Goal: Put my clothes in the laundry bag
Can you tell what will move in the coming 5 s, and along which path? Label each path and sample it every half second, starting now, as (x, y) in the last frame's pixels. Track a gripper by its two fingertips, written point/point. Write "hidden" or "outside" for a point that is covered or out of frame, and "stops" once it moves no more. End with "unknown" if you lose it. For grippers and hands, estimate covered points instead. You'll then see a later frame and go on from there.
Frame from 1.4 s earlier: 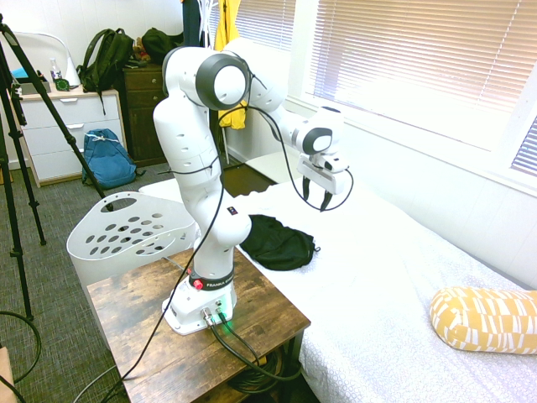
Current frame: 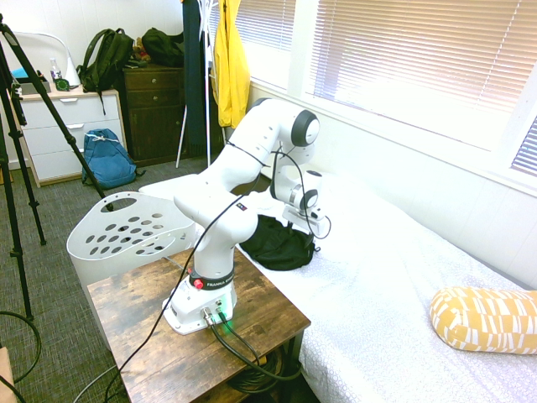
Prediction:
black garment: (274, 242) (274, 242) (274, 243) (274, 243) (273, 239) (273, 233) (272, 226) (249, 213) (211, 197) (174, 180) (155, 195)
gripper: (306, 247)/(292, 239) (297, 265)/(283, 257) (297, 265)/(283, 257) (296, 265)/(285, 258) (294, 263)/(289, 259) (293, 258)/(293, 258) (294, 219)/(294, 218) (269, 147)/(268, 147) (221, 108)/(220, 108) (173, 93)/(172, 92) (132, 122)/(132, 122)

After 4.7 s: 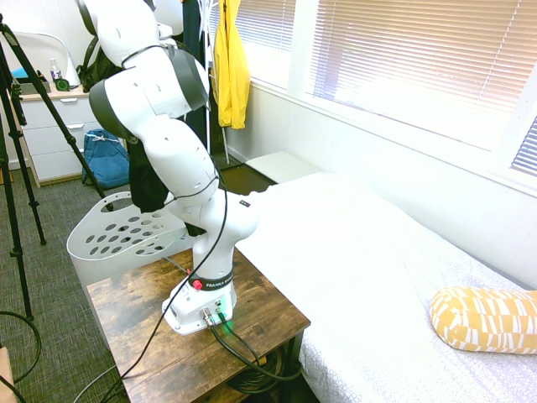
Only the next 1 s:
black garment: (161, 175) (152, 205) (143, 235)
gripper: (157, 96)/(157, 96) (128, 143)/(127, 142) (128, 171)/(127, 171)

